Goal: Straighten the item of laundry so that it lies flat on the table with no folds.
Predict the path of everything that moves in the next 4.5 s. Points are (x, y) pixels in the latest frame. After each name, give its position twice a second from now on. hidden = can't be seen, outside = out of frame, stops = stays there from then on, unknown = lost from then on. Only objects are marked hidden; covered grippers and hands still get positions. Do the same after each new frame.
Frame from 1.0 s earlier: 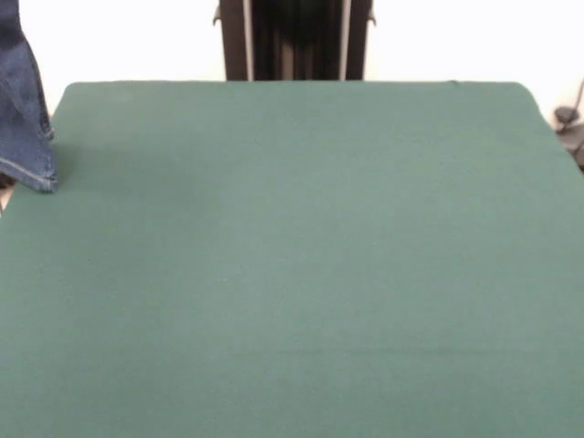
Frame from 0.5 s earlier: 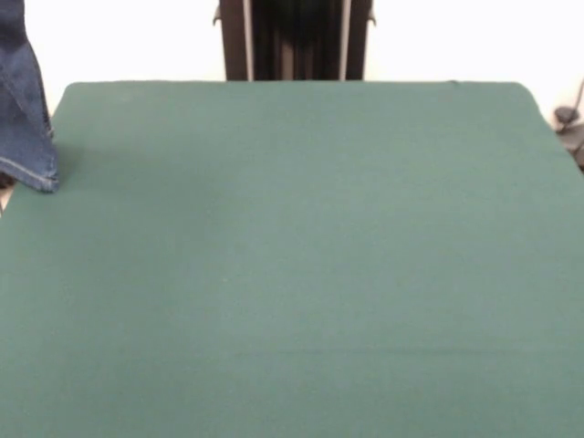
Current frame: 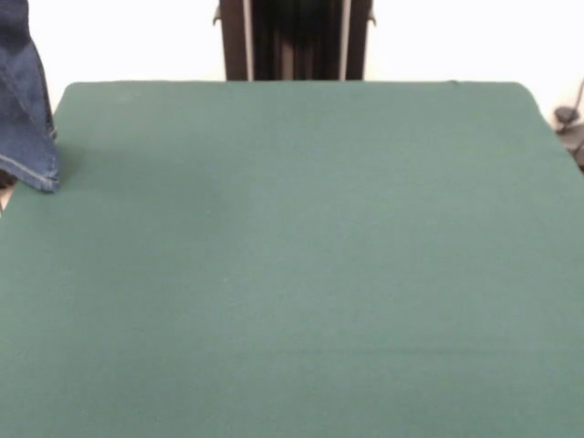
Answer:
blue denim jeans: (23, 99) (26, 95) (35, 91) (46, 89) (57, 89) (75, 89) (142, 89) (217, 95) (256, 107) (265, 106)

